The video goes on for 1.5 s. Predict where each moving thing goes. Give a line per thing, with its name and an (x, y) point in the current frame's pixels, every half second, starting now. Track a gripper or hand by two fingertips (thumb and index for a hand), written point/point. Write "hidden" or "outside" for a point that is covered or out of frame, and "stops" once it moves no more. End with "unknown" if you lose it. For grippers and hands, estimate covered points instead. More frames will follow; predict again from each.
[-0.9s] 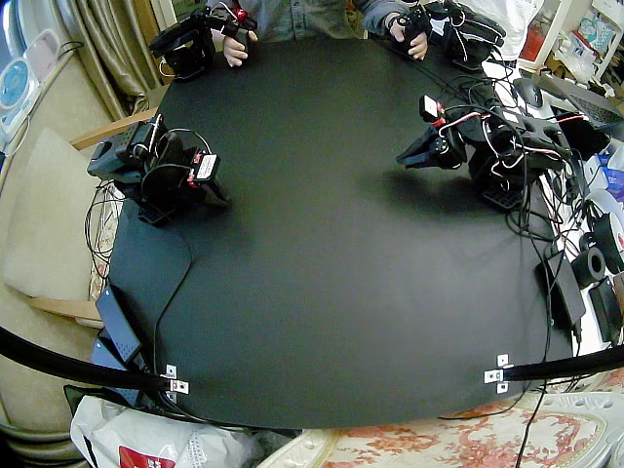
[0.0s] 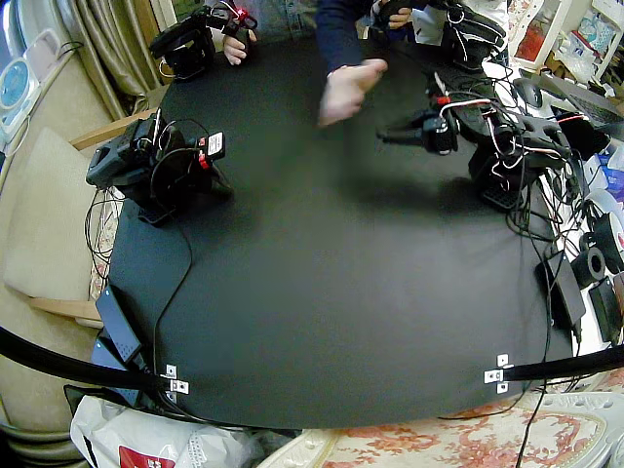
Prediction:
right gripper: (376, 132)/(377, 137) (383, 143)/(384, 149) (389, 155)/(391, 161) (378, 137)/(380, 144)
operator hand on the right: (378, 13)/(399, 11) (385, 20)/(402, 22) (392, 28)/(405, 34) (394, 33)/(409, 37)
waving hand with navy sleeve: (385, 64)/(321, 122) (384, 76)/(341, 95) (382, 88)/(361, 69) outside

